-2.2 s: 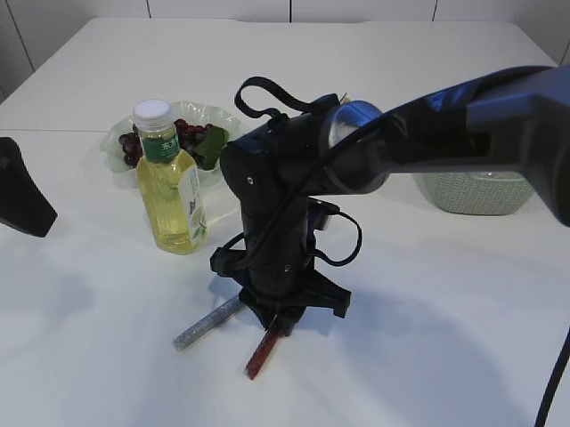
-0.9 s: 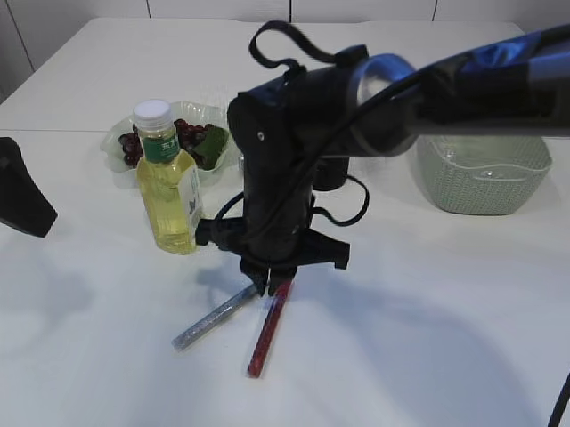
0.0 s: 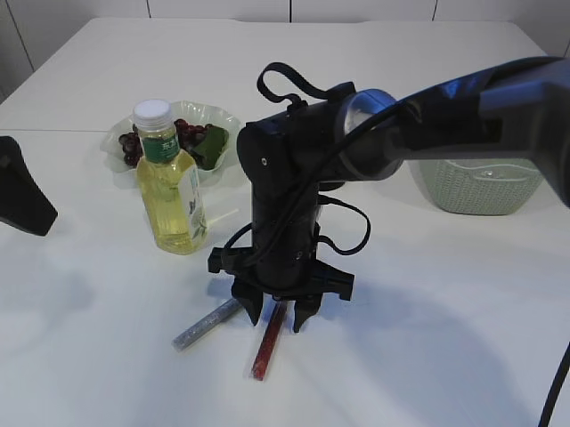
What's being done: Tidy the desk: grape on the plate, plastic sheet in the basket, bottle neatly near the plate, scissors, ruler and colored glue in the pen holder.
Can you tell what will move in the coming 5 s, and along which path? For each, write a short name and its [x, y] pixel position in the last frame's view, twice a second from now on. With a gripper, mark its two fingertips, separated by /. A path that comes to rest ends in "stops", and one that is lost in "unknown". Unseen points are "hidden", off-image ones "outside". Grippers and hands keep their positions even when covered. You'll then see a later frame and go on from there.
red glitter glue pen: [273, 328] [273, 328] [277, 330] [284, 332] [289, 317] [308, 230] [314, 134] [321, 39] [316, 49] [317, 78] [318, 126]
robot's right gripper: [253, 319]/[291, 327] [260, 315]/[298, 323] [266, 318]/[300, 325] [280, 319]/[291, 321] [281, 315]/[289, 316] [309, 216]/[316, 217] [289, 98]/[295, 101] [312, 20]/[318, 19] [311, 41]/[316, 40] [306, 55]/[321, 51] [315, 28]/[336, 27]

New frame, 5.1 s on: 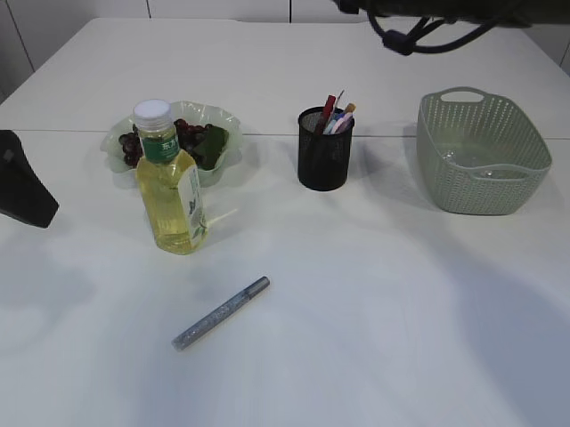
robot's left gripper: [3, 215]/[49, 216] [3, 215]/[49, 216] outside/[45, 224] [36, 220]/[80, 228] [151, 199]/[188, 217] [208, 241]/[240, 260] [220, 271]/[247, 292] [225, 288]/[251, 309] [231, 281]/[257, 302] [233, 282]/[259, 303] [241, 298]/[263, 319]
robot's right gripper: outside [314, 5]/[336, 10] [343, 140]/[367, 143] [442, 196]/[473, 189] [487, 205]/[530, 193] [494, 216]/[537, 204] stops

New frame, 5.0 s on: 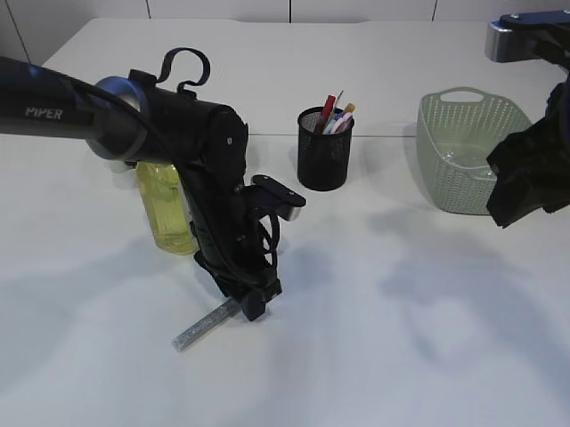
silver glitter glue pen: [221, 313] [219, 310] [259, 232] [304, 126] [309, 42] [309, 44] [316, 44] [319, 70] [320, 102] [321, 137] [322, 141]
robot's left gripper: [241, 298]/[263, 319] [240, 301]/[247, 307] [264, 258]/[271, 263] [322, 109]/[332, 110] [319, 9]/[329, 9] [317, 20]/[326, 19] [327, 25]/[336, 25] [327, 57]/[336, 57] [327, 62]/[336, 62] [322, 64]/[341, 65] [329, 65]/[350, 66]
robot's right gripper: [495, 218]/[538, 206] [495, 218]/[538, 206] [502, 217]/[544, 204] [536, 198]/outside [534, 194]/outside stops

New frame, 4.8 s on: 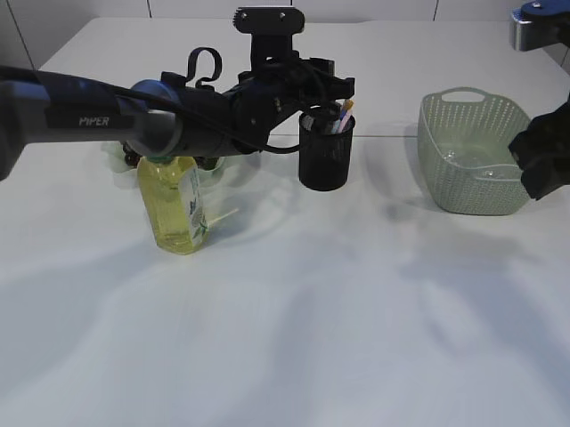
robot's left gripper: [322, 66]/[342, 67] [337, 68]/[356, 70] [257, 90]/[283, 99] [87, 70]/[122, 73] outside outside outside stops
robot's right gripper: [531, 191]/outside [531, 191]/outside [533, 194]/outside outside outside outside outside outside stops

